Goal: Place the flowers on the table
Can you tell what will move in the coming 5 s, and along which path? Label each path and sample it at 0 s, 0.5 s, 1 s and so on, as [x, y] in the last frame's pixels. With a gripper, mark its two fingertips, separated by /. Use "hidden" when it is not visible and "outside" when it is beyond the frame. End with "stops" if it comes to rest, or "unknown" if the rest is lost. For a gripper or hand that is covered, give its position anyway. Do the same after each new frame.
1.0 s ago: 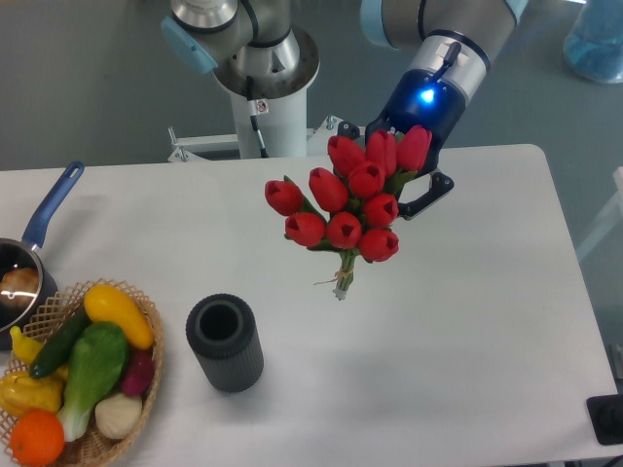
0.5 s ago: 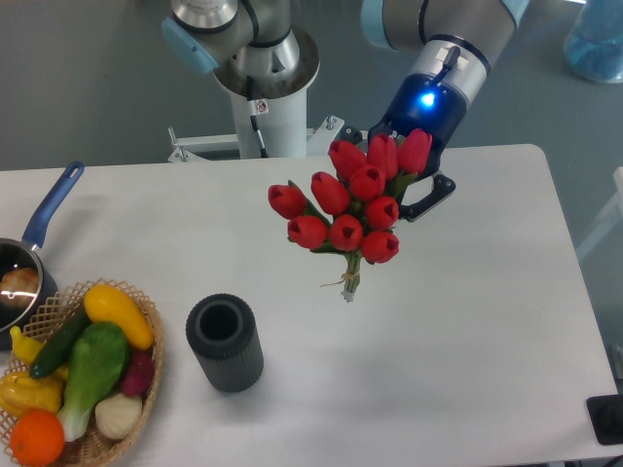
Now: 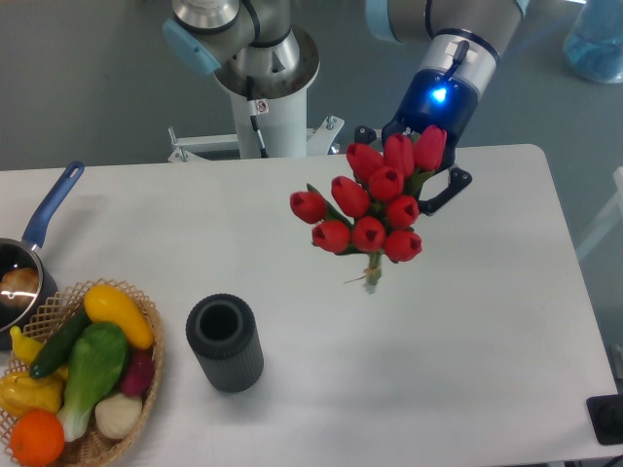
red tulip bouquet: [373, 205] [407, 214] [415, 234] [382, 263] [374, 279] [362, 304] [358, 318] [359, 327] [361, 331] stops
gripper: [387, 240]/[356, 223] [430, 239]/[398, 231] [452, 231]/[420, 229] [406, 257]/[379, 251] [401, 271]/[376, 265] [385, 291]/[360, 284] [382, 309]/[358, 302] [383, 314]/[359, 307] [383, 315]/[360, 308] [413, 322]/[360, 308] [437, 290]/[375, 288]

